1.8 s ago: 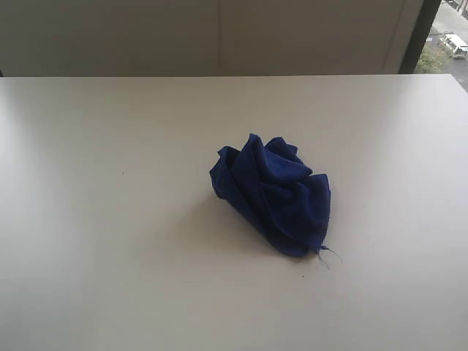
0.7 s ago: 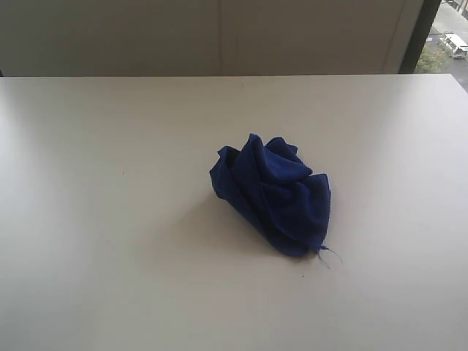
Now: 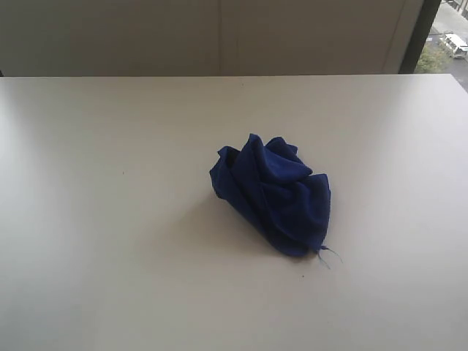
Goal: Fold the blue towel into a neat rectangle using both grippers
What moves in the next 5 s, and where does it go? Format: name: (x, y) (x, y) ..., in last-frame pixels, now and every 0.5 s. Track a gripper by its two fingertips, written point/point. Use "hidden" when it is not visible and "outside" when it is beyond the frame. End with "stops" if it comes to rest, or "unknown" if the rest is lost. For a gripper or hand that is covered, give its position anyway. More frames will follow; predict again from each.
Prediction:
robot's right gripper: outside outside outside outside outside outside (374, 192)/(374, 192) (304, 239)/(332, 231) (311, 253)/(321, 249) (309, 194)/(309, 194) (322, 96)/(322, 96)

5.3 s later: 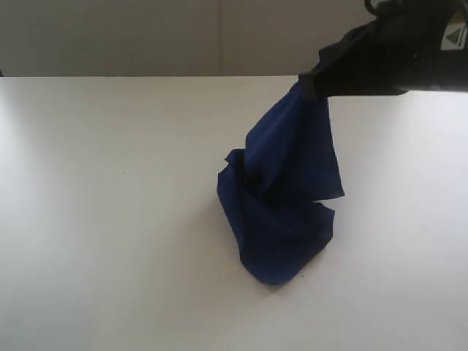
blue towel: (282, 192) (287, 209) (290, 211) (290, 211) (290, 211) (291, 212) (291, 212) (292, 212) (293, 213) (293, 214) (290, 222)
robot's left gripper: outside outside outside outside outside (62, 263)/(64, 262) (166, 246)/(168, 247) (259, 273)/(262, 274) (281, 280)/(284, 281) (269, 296)/(271, 298) (146, 280)/(148, 282)
robot's right gripper: (327, 55)/(327, 55) (327, 106)/(328, 106) (322, 119)/(323, 119) (323, 119)/(323, 119) (324, 121)/(324, 121) (324, 121)/(324, 121) (327, 123)/(327, 123) (339, 119)/(339, 119) (341, 122)/(342, 122) (355, 120)/(355, 120) (416, 125)/(417, 125)

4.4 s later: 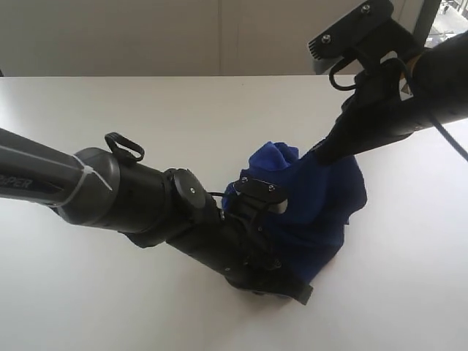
blue towel: (293, 213) (290, 221) (287, 228) (284, 236) (283, 236) (280, 234) (272, 219) (249, 194) (235, 191) (233, 175) (234, 140)
robot's left gripper: (281, 293)/(283, 294) (164, 285)/(166, 286) (96, 272)/(98, 274) (110, 256)/(113, 258) (109, 262)/(140, 271) (131, 270)/(134, 270) (91, 208)/(94, 209) outside outside outside outside
robot's right gripper: (344, 123)/(345, 123) (402, 118)/(402, 118) (453, 133)/(454, 133) (439, 118)/(439, 118) (423, 118)/(424, 118) (411, 124)/(412, 123) outside outside outside outside outside

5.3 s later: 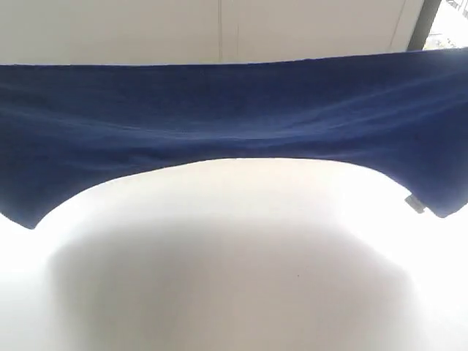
blue towel: (234, 120) (232, 175) (230, 230) (225, 233) (223, 229) (223, 228) (223, 229) (223, 229) (223, 228) (225, 224) (225, 223)
robot's left gripper: outside outside outside (35, 155)/(38, 156) (53, 147)/(56, 147) (45, 147)/(48, 148) (12, 140)/(66, 150) (2, 124)/(25, 123) (30, 170)/(33, 170) (61, 180)/(64, 180) (67, 176)/(70, 176)
robot's right gripper: outside outside outside (410, 125)/(410, 125) (396, 129)/(396, 129) (386, 137)/(387, 136) (383, 144)/(417, 128) (407, 109)/(418, 105) (383, 143)/(383, 143) (376, 157)/(376, 157) (406, 141)/(406, 141)

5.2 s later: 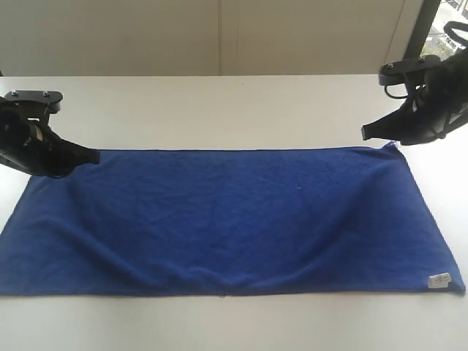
blue towel: (225, 223) (225, 223) (236, 209) (236, 209) (236, 208) (236, 208) (236, 208) (236, 208) (236, 208) (236, 208) (246, 208)
robot's left gripper: (64, 168)/(67, 168) (69, 166)/(72, 165) (96, 158)/(98, 157) (63, 141)/(65, 141) outside outside outside outside stops
robot's right gripper: (401, 141)/(402, 141) (376, 161)/(377, 161) (385, 154)/(385, 154) (407, 136)/(407, 136) (444, 118)/(444, 118) (456, 131)/(456, 131) (452, 138)/(452, 138) (441, 186)/(445, 186) (438, 179)/outside (413, 189)/(451, 194) (422, 201)/(431, 202)

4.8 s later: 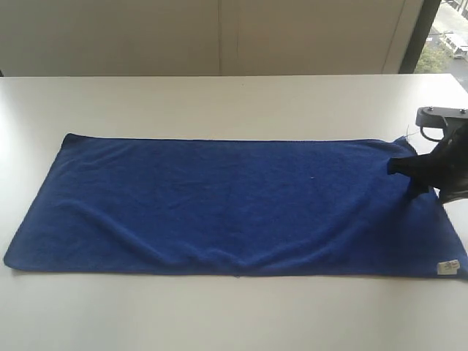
blue towel: (236, 208) (261, 208) (310, 209) (290, 196) (238, 196) (217, 193) (213, 200) (210, 205) stops
robot's right gripper: (412, 200)/(444, 204) (444, 201)/(447, 201) outside outside (313, 61)/(315, 61) (238, 44)/(239, 44) (164, 143)/(166, 143) (110, 168)/(144, 153) (193, 117)/(201, 112) (267, 131)/(267, 131) (270, 127)/(270, 127)

